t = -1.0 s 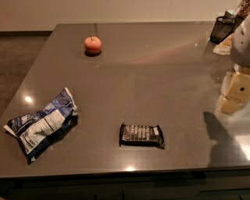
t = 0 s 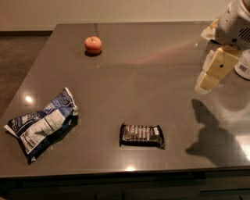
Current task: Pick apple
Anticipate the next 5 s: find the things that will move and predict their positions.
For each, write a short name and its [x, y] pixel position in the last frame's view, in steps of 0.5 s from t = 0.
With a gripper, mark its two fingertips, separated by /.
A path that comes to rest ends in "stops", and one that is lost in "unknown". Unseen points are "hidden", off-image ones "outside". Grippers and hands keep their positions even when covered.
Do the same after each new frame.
robot gripper: [200, 91]/[202, 35] [173, 77]/[183, 28] [148, 67]/[166, 25] [132, 59]/[152, 22] [118, 54]/[138, 21] [104, 51]/[126, 21] [93, 51]/[115, 23] [85, 51]/[106, 24] [79, 51]/[100, 24] [78, 52]/[98, 26] [77, 51]/[97, 27]

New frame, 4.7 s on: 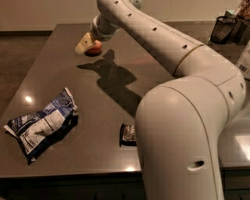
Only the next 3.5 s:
red apple: [93, 45] [93, 45] [93, 45] [93, 45] [94, 45] [98, 42] [105, 37] [111, 33]
robot gripper: [78, 52]/[98, 27] [76, 51]/[96, 28] [77, 51]/[95, 30] [80, 50]/[94, 33] [85, 48]/[93, 38] [90, 44]/[96, 36] [97, 39]/[103, 30] [103, 36]/[108, 27]

